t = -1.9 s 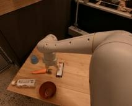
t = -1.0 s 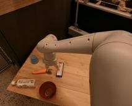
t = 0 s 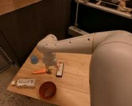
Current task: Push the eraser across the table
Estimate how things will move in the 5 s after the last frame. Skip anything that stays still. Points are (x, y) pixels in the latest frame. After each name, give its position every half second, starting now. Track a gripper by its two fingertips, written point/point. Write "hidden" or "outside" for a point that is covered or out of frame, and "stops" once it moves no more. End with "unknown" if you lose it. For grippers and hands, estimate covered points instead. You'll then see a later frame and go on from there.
robot's right gripper: (46, 70)/(59, 68) (46, 70)/(59, 68) (46, 70)/(59, 68) (46, 70)/(59, 69) (47, 72)/(59, 70) (47, 74)/(60, 72) (48, 76)/(61, 75) (50, 79)/(62, 77) (50, 80)/(61, 78) (51, 80)/(61, 79) (50, 80)/(61, 79)

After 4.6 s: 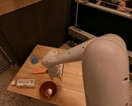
red bowl: (48, 90) (47, 92) (45, 94) (44, 96) stops
robot's right gripper: (51, 80)/(61, 79) (50, 80)/(61, 79) (51, 77)/(61, 77) (52, 77)/(62, 77) (52, 78)/(62, 78) (52, 78)/(62, 78) (54, 78)/(61, 78) stops

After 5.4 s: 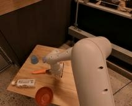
white and black eraser: (60, 69) (60, 69) (60, 69) (60, 68) (60, 67) (60, 66) (61, 65) (61, 63) (61, 62) hidden hidden
robot's right gripper: (55, 78)/(61, 78) (55, 77)/(61, 78) (55, 77)/(61, 77) (55, 75)/(61, 75) (55, 75)/(61, 75) (55, 72)/(61, 72) (55, 71)/(61, 71) (55, 70)/(61, 70) (55, 69)/(61, 69) (55, 66)/(61, 66) (55, 64)/(61, 64)

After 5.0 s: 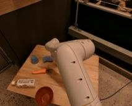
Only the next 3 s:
robot's right gripper: (55, 64)/(61, 64) (55, 62)/(60, 62) (55, 59)/(60, 58) (54, 57)/(59, 56) (53, 48)/(58, 47) (52, 34)/(61, 33) (52, 34)/(61, 33)

